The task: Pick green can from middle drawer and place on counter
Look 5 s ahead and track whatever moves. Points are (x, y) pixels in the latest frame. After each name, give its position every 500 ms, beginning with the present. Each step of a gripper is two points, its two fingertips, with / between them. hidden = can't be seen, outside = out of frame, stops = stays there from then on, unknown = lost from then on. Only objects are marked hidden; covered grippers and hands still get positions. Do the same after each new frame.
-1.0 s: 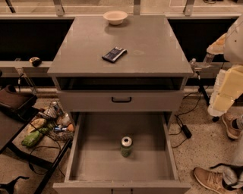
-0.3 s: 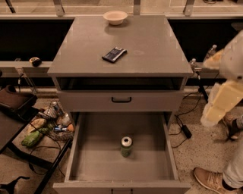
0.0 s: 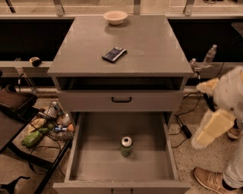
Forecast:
green can: (126, 147) (126, 147) (126, 147) (126, 147) (126, 147) (126, 147) (126, 147) (126, 147) (123, 149) (126, 148) (137, 142)
robot gripper: (195, 145)/(197, 87) (175, 167)/(185, 115) (166, 172)/(182, 124) (161, 174)/(176, 125) (150, 172)/(164, 128) (141, 169)/(154, 129) (132, 165)/(145, 129) (124, 160)/(135, 132) (117, 153)/(124, 139) (120, 151)/(126, 138) (130, 146)/(137, 132)

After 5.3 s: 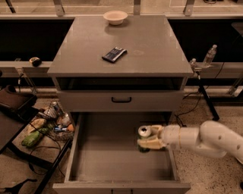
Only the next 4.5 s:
green can: (144, 139) (155, 103) (165, 66) (162, 58) (159, 49) (157, 43) stops
robot gripper: (137, 142)/(144, 128) (148, 103)/(153, 91) (159, 65)/(163, 53) (156, 54)/(160, 45) (152, 44)/(156, 38) (150, 38)/(154, 33) (150, 38)/(154, 34) (150, 38)/(153, 34) (148, 39)/(153, 33) (145, 41)/(153, 32)

